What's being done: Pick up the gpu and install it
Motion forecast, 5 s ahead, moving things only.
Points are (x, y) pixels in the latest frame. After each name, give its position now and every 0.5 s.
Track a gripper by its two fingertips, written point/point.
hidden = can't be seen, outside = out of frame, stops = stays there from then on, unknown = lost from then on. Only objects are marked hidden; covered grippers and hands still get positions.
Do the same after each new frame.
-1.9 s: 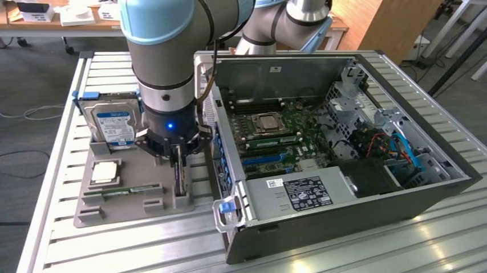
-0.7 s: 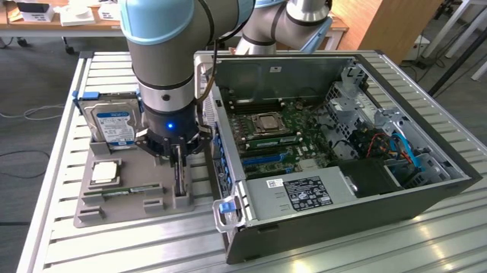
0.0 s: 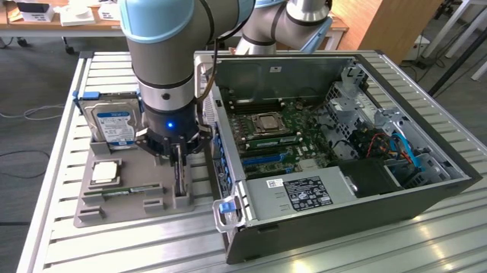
graphics card: (179, 165) (179, 163) (179, 160) (178, 156) (177, 151) (177, 149) (177, 148) (177, 147) (177, 146) (177, 145) (177, 142)
gripper: (183, 163)/(174, 164) (183, 161)/(174, 162) (183, 159)/(173, 160) (182, 155)/(173, 156) (182, 151)/(172, 151) (182, 148)/(172, 149) (182, 147)/(172, 148) (182, 147)/(172, 148) (182, 147)/(172, 148) (182, 147)/(172, 148) (181, 142)/(171, 143)

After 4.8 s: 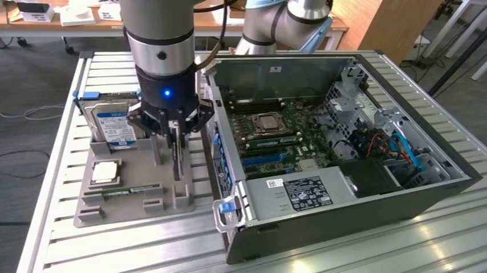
graphics card: (177, 145) (177, 137) (176, 129) (176, 121) (175, 110) (175, 101) (175, 92) (174, 83) (183, 82) (192, 81) (201, 81)
gripper: (182, 145)/(172, 145) (181, 138)/(171, 139) (180, 130)/(170, 131) (180, 121)/(169, 121) (180, 111)/(169, 112) (180, 101)/(168, 102) (180, 92)/(168, 92) (181, 82)/(168, 83) (181, 82)/(169, 82) (188, 81)/(175, 81) (202, 81)/(190, 81)

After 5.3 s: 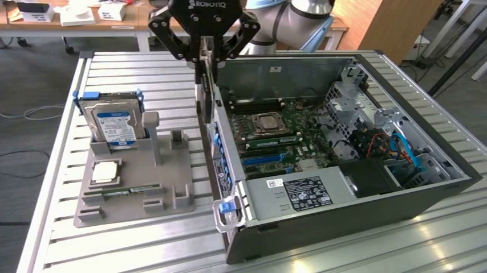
graphics card: (206, 80) (223, 80) (238, 80) (253, 80) (267, 79) (281, 79) (294, 79) (306, 79) (317, 78) (320, 78) (324, 78)
gripper: (210, 80)/(198, 80) (225, 80)/(214, 80) (240, 79)/(228, 79) (254, 78)/(243, 78) (267, 78)/(256, 78) (280, 77)/(270, 77) (293, 76)/(283, 77) (306, 76)/(296, 76) (317, 75)/(308, 75) (328, 75)/(318, 75) (328, 75)/(318, 75)

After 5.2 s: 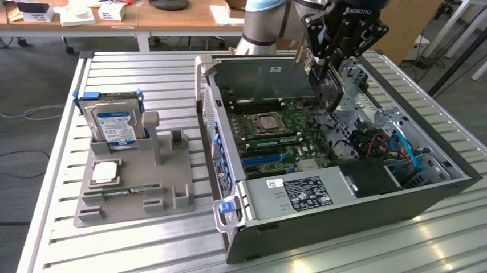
graphics card: (325, 78) (325, 78) (324, 78) (323, 78) (321, 77) (319, 76) (317, 76) (315, 75) (314, 75) stops

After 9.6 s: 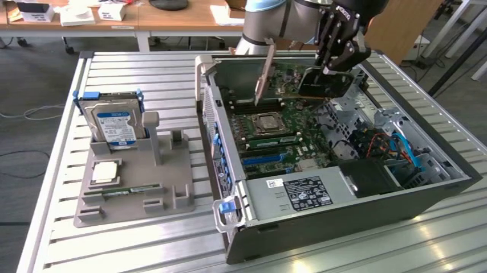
graphics card: (304, 80) (305, 81) (306, 82) (306, 84) (306, 85) (306, 86) (305, 88) (303, 92) (301, 96) (299, 100) (298, 102)
gripper: (315, 76)/(319, 83) (317, 76)/(320, 83) (317, 77)/(321, 83) (318, 77)/(322, 83) (318, 78)/(322, 84) (318, 78)/(322, 84) (316, 82)/(320, 88) (314, 86)/(318, 92) (312, 90)/(317, 96) (311, 94)/(315, 100) (309, 97)/(313, 104)

